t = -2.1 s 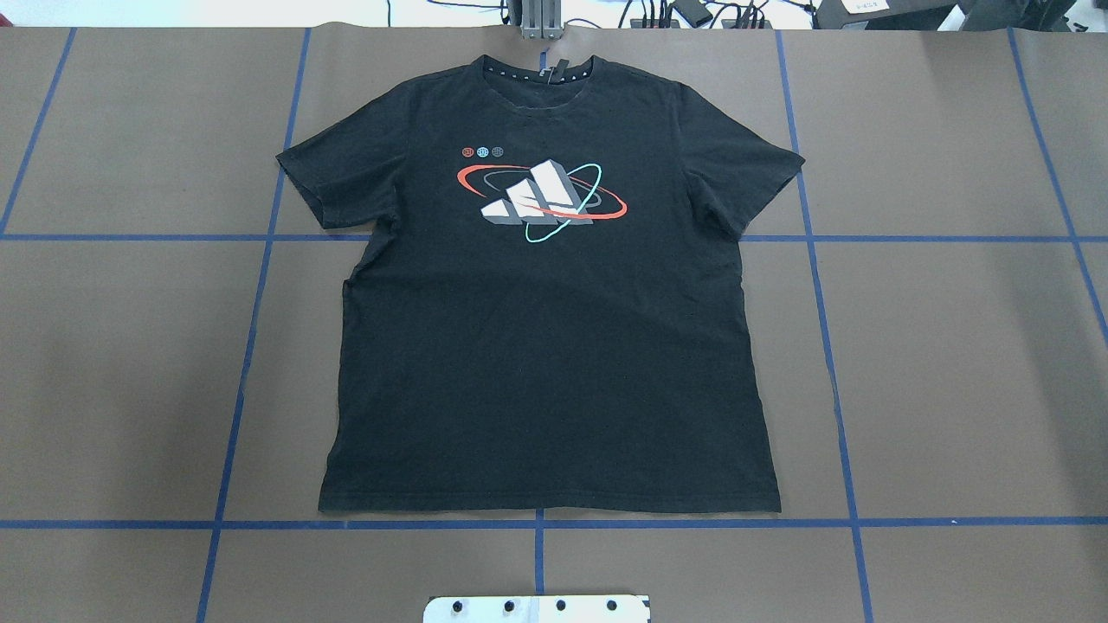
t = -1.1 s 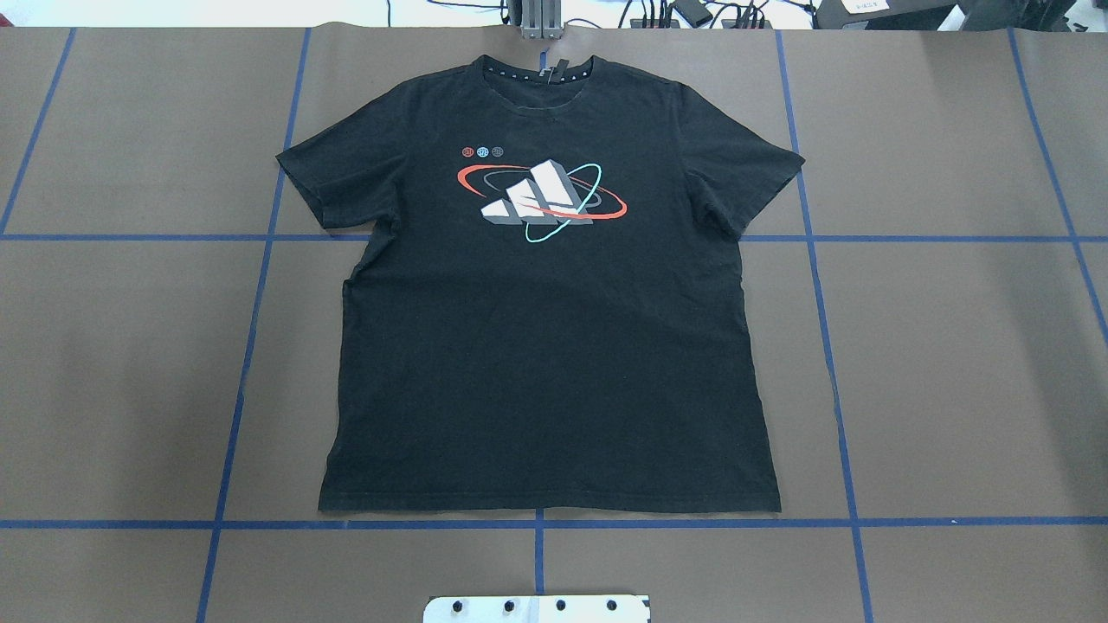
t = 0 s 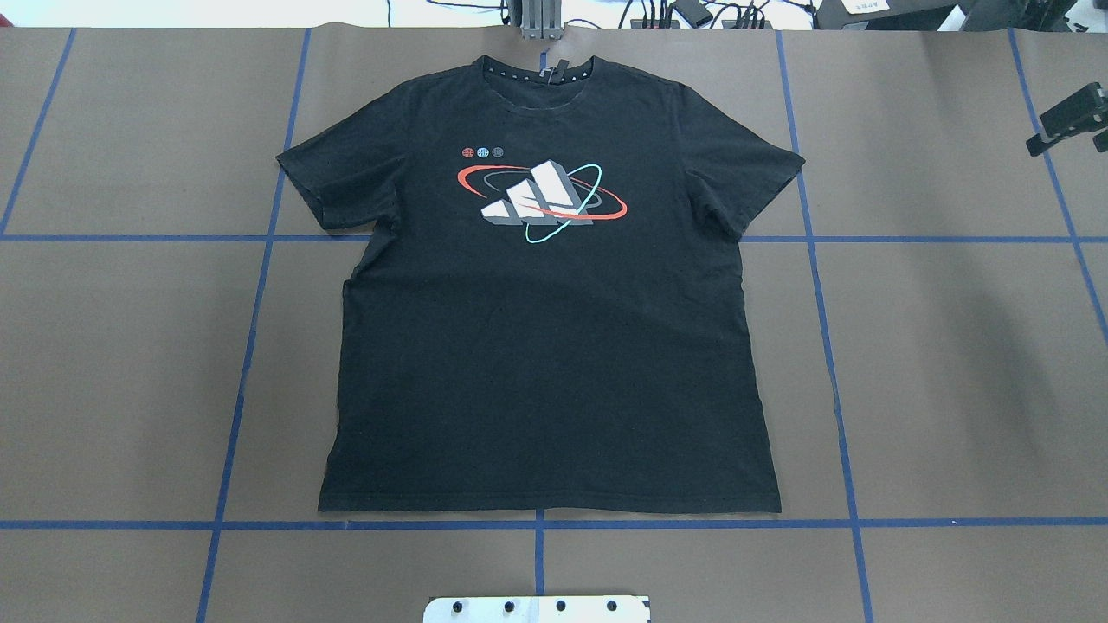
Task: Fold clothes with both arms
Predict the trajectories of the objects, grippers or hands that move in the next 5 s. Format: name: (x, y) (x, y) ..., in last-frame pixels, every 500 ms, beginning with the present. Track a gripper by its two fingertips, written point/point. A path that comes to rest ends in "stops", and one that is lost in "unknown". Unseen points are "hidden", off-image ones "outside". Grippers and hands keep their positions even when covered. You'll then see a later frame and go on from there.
robot's left gripper: outside outside/(15, 61) outside/(48, 64) outside/(55, 66) stops
robot's right gripper: (1032, 150)/(1094, 146) (930, 125)/(986, 116) (822, 130)/(876, 116) (773, 141)/(822, 124) (774, 152)/(818, 137) (776, 156)/(812, 144) (776, 161)/(802, 152) (780, 164)/(799, 157) (783, 163)/(796, 159) (785, 150)/(786, 149) (753, 129)/(754, 129)

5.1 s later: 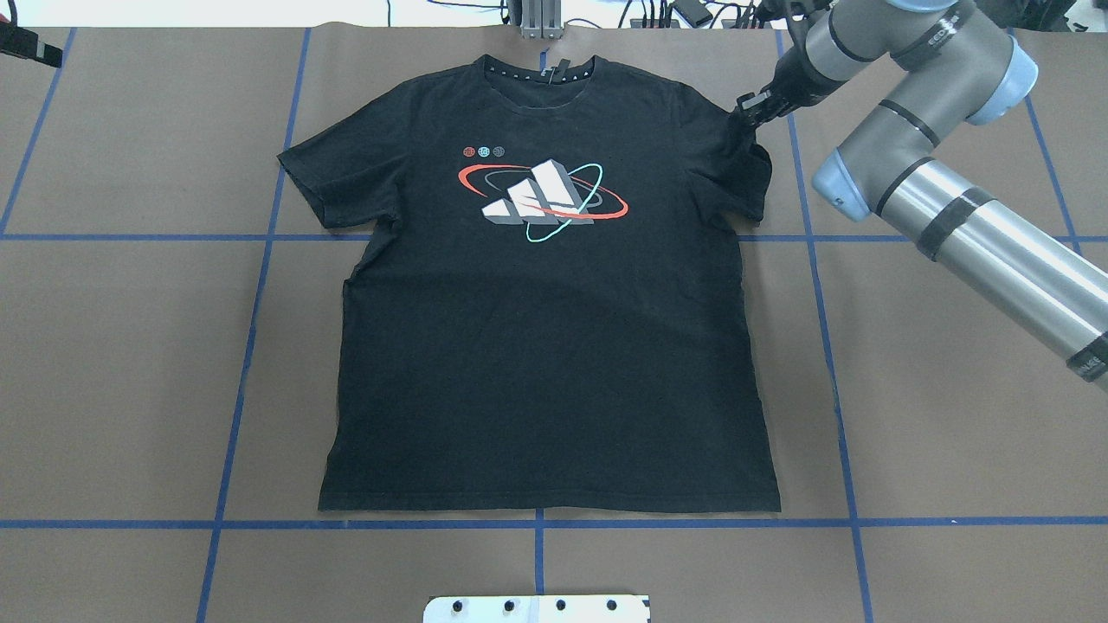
robot's left gripper: (1, 48)/(59, 59) outside/(57, 62) outside/(56, 63) outside/(56, 63) outside/(58, 62) (65, 51)/(120, 56) (167, 46)/(220, 46) (244, 84)/(295, 85) (274, 116)/(320, 119) (274, 127)/(316, 131) (273, 139)/(314, 142)
robot's right gripper: (738, 130)/(739, 130) (653, 128)/(654, 128) (611, 126)/(612, 126) (604, 127)/(604, 126) (574, 106)/(612, 98) (604, 79)/(663, 78) (651, 87)/(709, 97) (661, 93)/(719, 105) stops

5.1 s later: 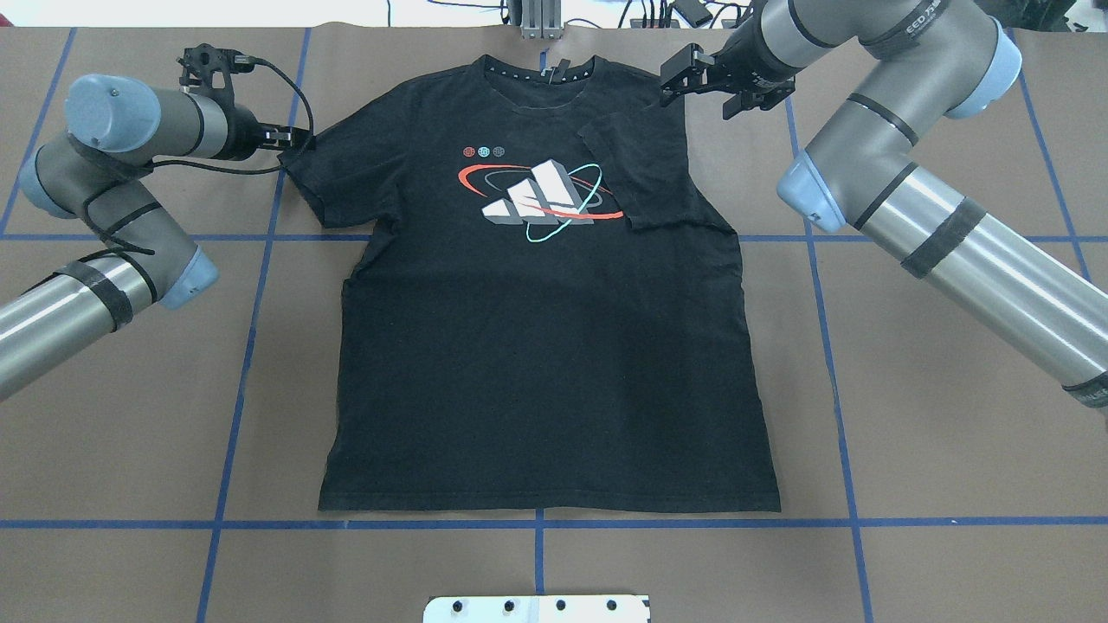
robot's left gripper: (275, 140)/(314, 143) (279, 142)/(311, 145) (279, 142)/(310, 145) (272, 148)/(303, 151) (277, 149)/(300, 151) (286, 149)/(294, 150) (293, 147)/(295, 147) (305, 133)/(306, 133) (343, 121)/(343, 121) (437, 138)/(438, 138) (481, 136)/(481, 136)

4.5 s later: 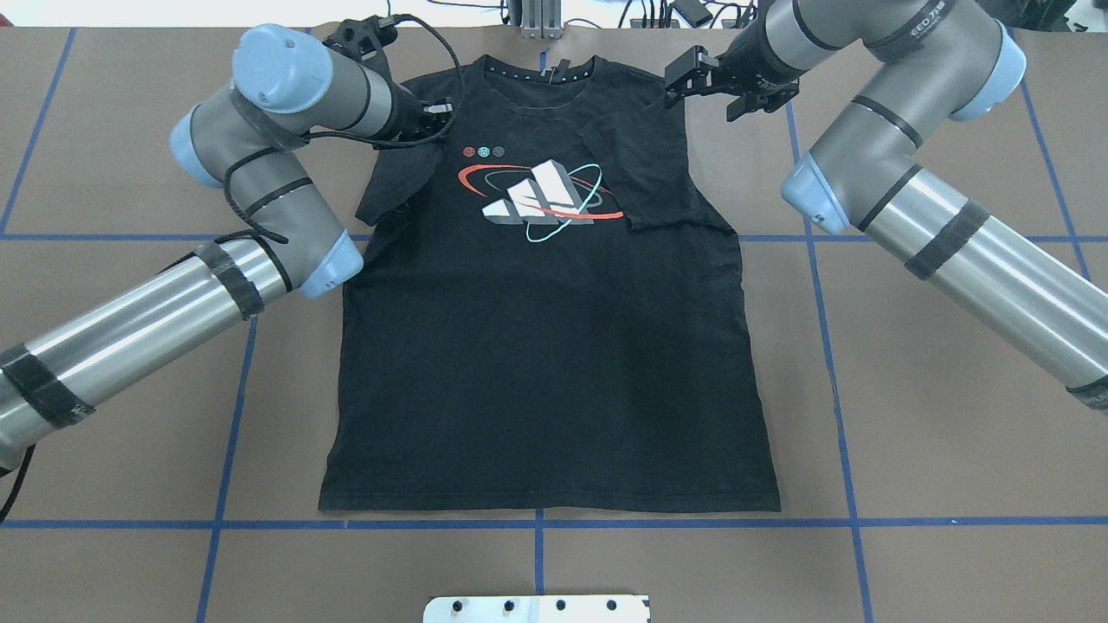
robot's left gripper: (443, 139)/(444, 139) (482, 135)/(482, 135) (498, 127)/(499, 126) (507, 119)/(507, 119) (507, 115)/(508, 114) (490, 117)/(534, 95) (441, 158)/(493, 133) (343, 232)/(398, 208) (274, 268)/(331, 249) stops
robot's right gripper: (667, 103)/(725, 115) (670, 103)/(727, 114) (678, 109)/(735, 120) (682, 112)/(739, 123) (683, 114)/(739, 126) (681, 114)/(738, 125) (691, 134)/(747, 150) (714, 186)/(768, 211) (742, 309)/(799, 326) (737, 423)/(797, 433) (742, 483)/(800, 489)

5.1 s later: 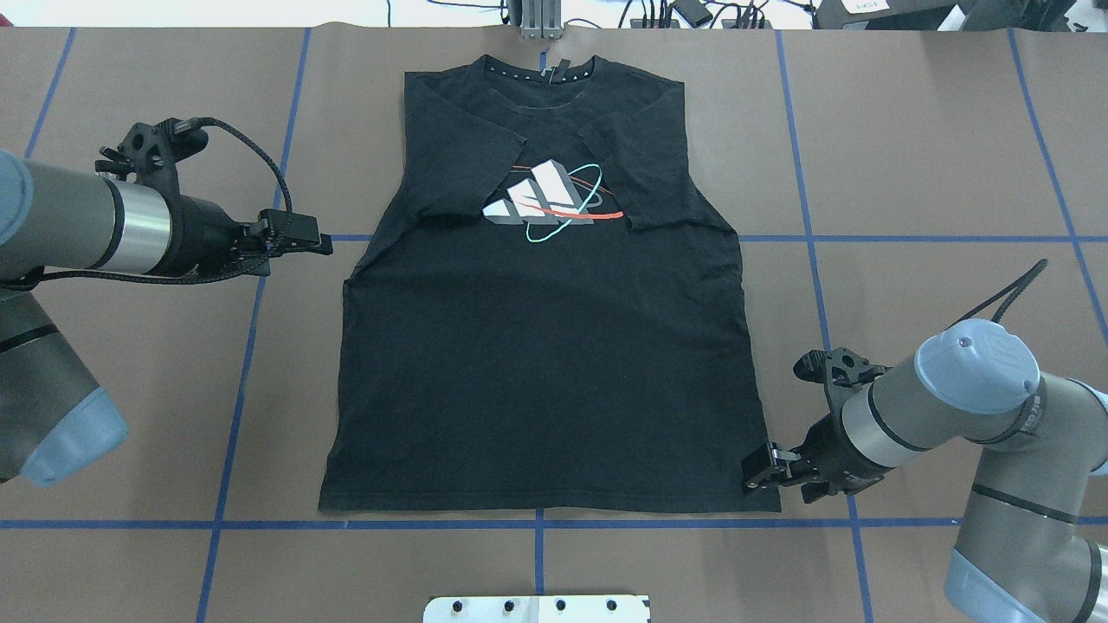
robot's left gripper: (271, 266)/(328, 247) (268, 267)/(326, 249) (262, 268)/(320, 250) (257, 269)/(315, 251) (257, 270)/(314, 252) (258, 270)/(315, 251) (257, 270)/(315, 251) (257, 270)/(314, 252) (251, 275)/(309, 256) (247, 310)/(305, 293) (285, 400)/(344, 386)
robot's right gripper: (744, 488)/(801, 494) (747, 498)/(795, 502) (747, 500)/(791, 503) (745, 498)/(784, 501) (756, 497)/(771, 498) (761, 499)/(770, 500) (758, 505)/(772, 506) (760, 504)/(769, 505) (763, 491)/(765, 491) (761, 469)/(763, 469) (759, 462)/(760, 462)

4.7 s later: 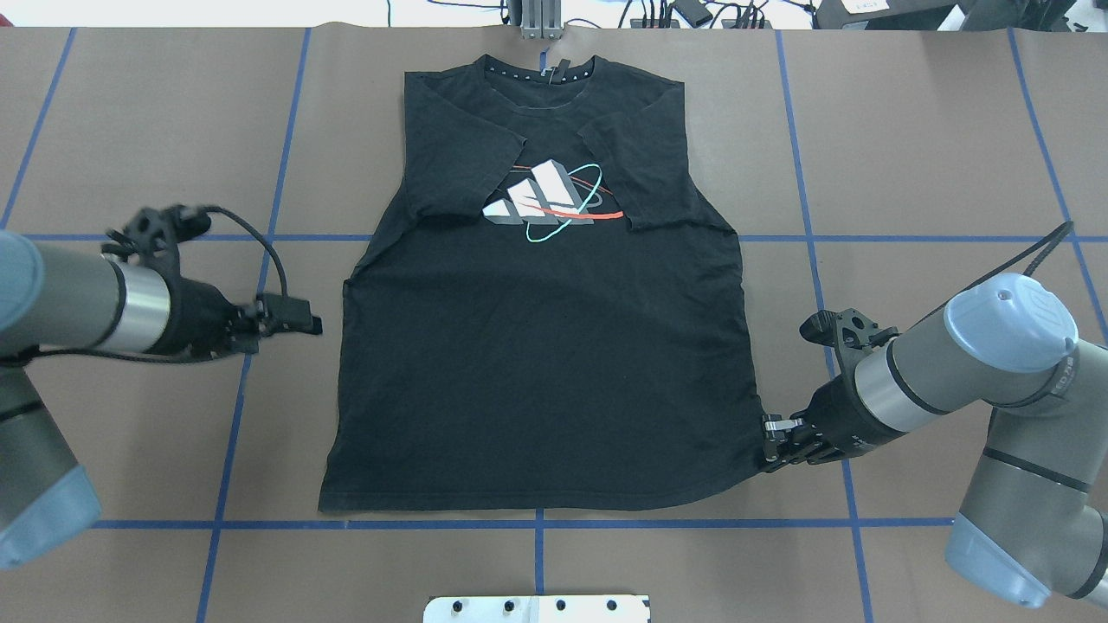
black printed T-shirt: (545, 299) (545, 299) (545, 299) (545, 299) (545, 299) (545, 299) (545, 299) (546, 301) (546, 311) (548, 319) (551, 321)
robot's left gripper: (260, 343)/(318, 328) (294, 424)/(354, 411) (307, 467)/(368, 454) (310, 486)/(371, 474) (315, 499)/(376, 488) (321, 500)/(373, 490) (334, 500)/(373, 492) (366, 494)/(369, 493) (349, 497)/(351, 497) (337, 516)/(339, 515) (319, 559)/(322, 558)
robot's right gripper: (760, 465)/(762, 465) (757, 462)/(759, 462) (759, 458)/(761, 459) (762, 453)/(764, 454) (765, 450)/(767, 450) (767, 448)/(769, 448) (772, 444)/(774, 444) (773, 443)/(775, 444) (779, 461)/(781, 461) (800, 499)/(801, 499) (834, 538)/(836, 538)

